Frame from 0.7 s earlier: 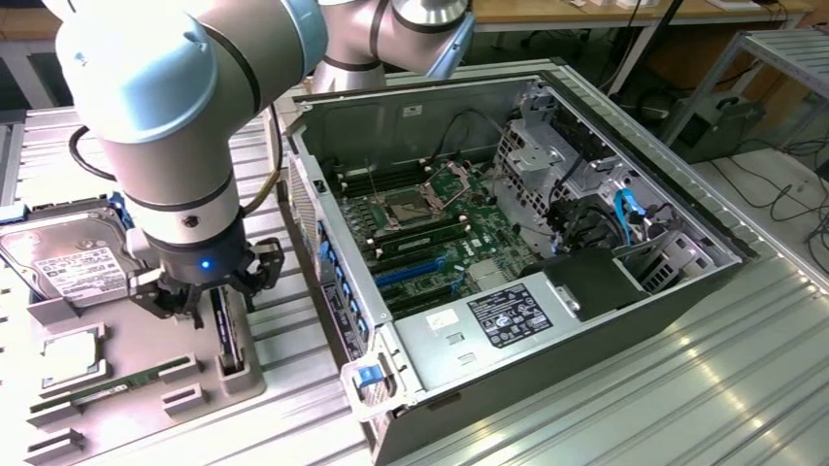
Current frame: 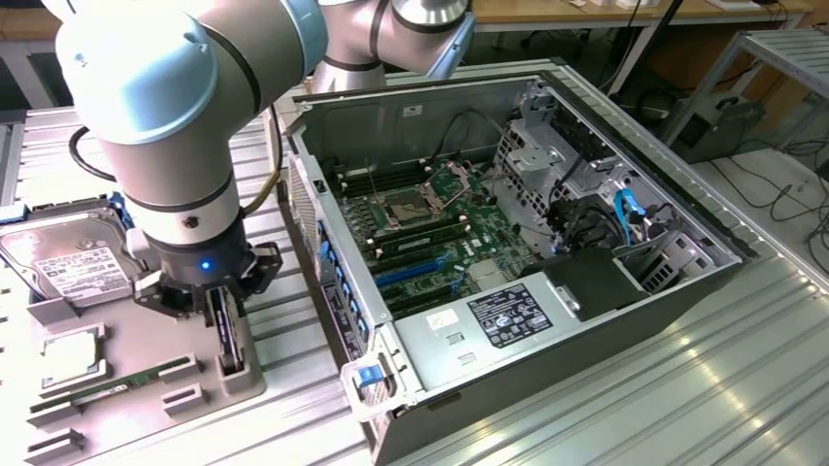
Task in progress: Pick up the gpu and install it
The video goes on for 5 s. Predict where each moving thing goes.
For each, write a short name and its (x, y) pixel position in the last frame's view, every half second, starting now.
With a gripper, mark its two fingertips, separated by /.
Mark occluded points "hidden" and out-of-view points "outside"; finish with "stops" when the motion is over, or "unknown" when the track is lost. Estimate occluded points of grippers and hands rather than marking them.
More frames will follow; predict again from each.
graphics card: (223, 318) (223, 318) (223, 318) (223, 318) (223, 318) (223, 318) (222, 316) (218, 306) (213, 294) (208, 281) (204, 269)
gripper: (241, 310)/(210, 320) (238, 314)/(214, 321) (239, 315)/(215, 323) (235, 317)/(218, 322) (235, 317)/(218, 322) (235, 317)/(218, 322) (233, 313)/(216, 318) (230, 304)/(213, 309) (227, 293)/(208, 298) (222, 280)/(203, 285) (219, 270)/(199, 275)

